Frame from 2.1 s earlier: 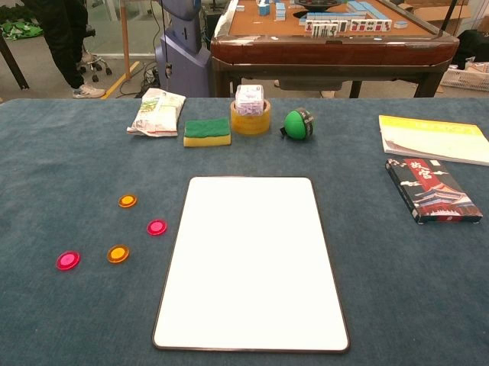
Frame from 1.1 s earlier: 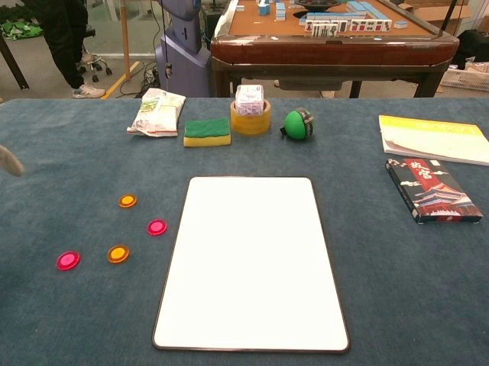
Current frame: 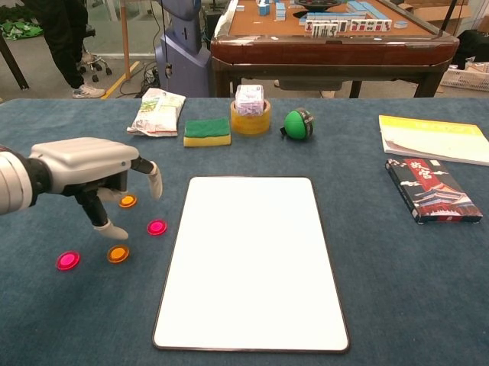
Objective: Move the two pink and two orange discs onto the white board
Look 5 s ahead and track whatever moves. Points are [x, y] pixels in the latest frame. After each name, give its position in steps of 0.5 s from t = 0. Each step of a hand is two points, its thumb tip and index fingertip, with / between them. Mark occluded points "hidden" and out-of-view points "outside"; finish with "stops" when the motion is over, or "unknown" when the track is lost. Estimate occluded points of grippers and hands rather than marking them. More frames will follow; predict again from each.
pink disc: [157, 227] [157, 227] [157, 227] [157, 227] [157, 227] [157, 227] [158, 226] [167, 224] [186, 221] [190, 239] [193, 261]
robot hand: [125, 236]/[157, 197] [149, 236]/[173, 203] [155, 241]/[175, 211] [153, 240]/[169, 214] [148, 237]/[160, 217] [149, 239]/[161, 217] [152, 235]/[163, 217] [161, 233]/[173, 215] [179, 231]/[192, 212] [183, 249]/[197, 230] [183, 270]/[201, 249]

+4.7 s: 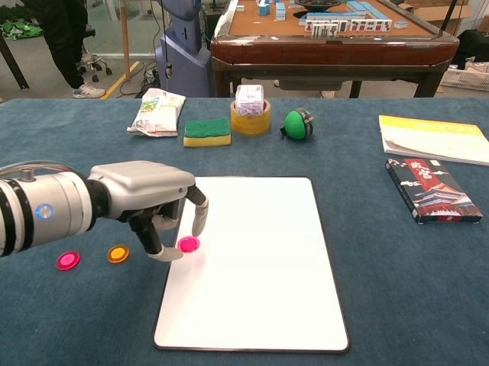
pink disc: [189, 244] [196, 272] [203, 292] [208, 299] stops
pink disc: [68, 261] hidden hidden [68, 261] [68, 261] [68, 261] [68, 261] [68, 261] [67, 262] [72, 258] [107, 239]
robot hand: [180, 254]/[196, 234] [185, 281]/[204, 259] [171, 293]/[198, 263] [123, 279]/[158, 237] [79, 271]/[109, 234] [62, 270]/[87, 239] [60, 271]/[82, 245] [58, 273]/[78, 248] [58, 274]/[76, 250] [64, 269]/[79, 247] [100, 251]/[114, 229]

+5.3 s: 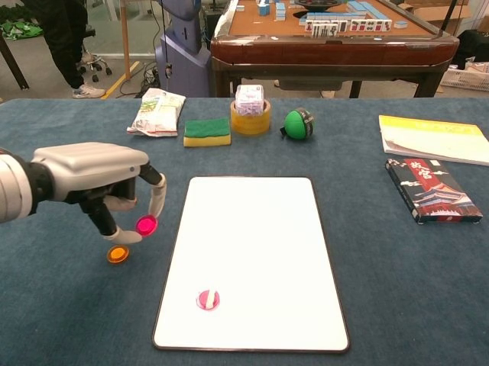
pink disc: [147, 225] [185, 236] [201, 248] [204, 259] stops
orange disc: [118, 254] [118, 254] [118, 254] [118, 254] [118, 254] [118, 254] [116, 255] [116, 255] [134, 237] [177, 207] [229, 189]
robot hand: [140, 237]/[153, 215] [177, 246]/[193, 223] [178, 248]/[199, 223] [148, 252]/[171, 225] [121, 258]/[141, 233] [113, 266]/[134, 240] [111, 267]/[129, 245] [112, 267]/[127, 246] [131, 249]/[143, 229] [175, 218]/[186, 199] [227, 201]/[238, 181]

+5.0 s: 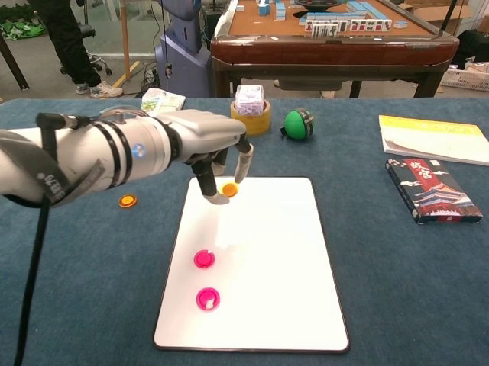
orange disc: [229, 189] [253, 214] [256, 217] stops
orange disc: [128, 201] [128, 201] [128, 201] [128, 201] [128, 201] [128, 201] [128, 201] [128, 201] [128, 201] [131, 201] [150, 197]
robot hand: [227, 201]/[238, 181] [242, 205]/[269, 171] [192, 204]/[214, 176] [153, 206]/[173, 182] [130, 208]/[148, 185] [125, 209]/[140, 188] [124, 211]/[138, 191] [123, 210]/[134, 192] [121, 210]/[132, 193] [125, 210]/[135, 193] [143, 205]/[154, 189]

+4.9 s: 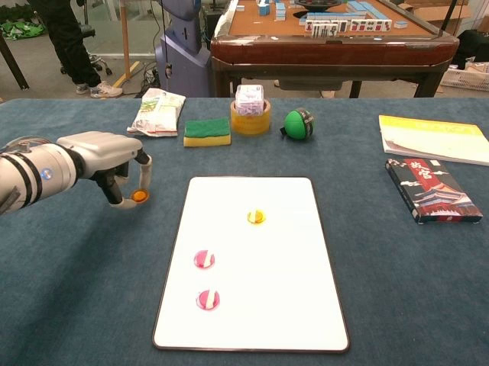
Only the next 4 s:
orange disc: [140, 196] [189, 200] [244, 219] [266, 232] [271, 232] [273, 246] stops
robot hand: [134, 204]/[144, 188] [182, 209]/[194, 190] [235, 230]/[248, 209] [259, 242]/[270, 222] [264, 242]/[276, 222] [249, 237]/[272, 204] [189, 211]/[215, 177] [33, 176]/[63, 136] outside

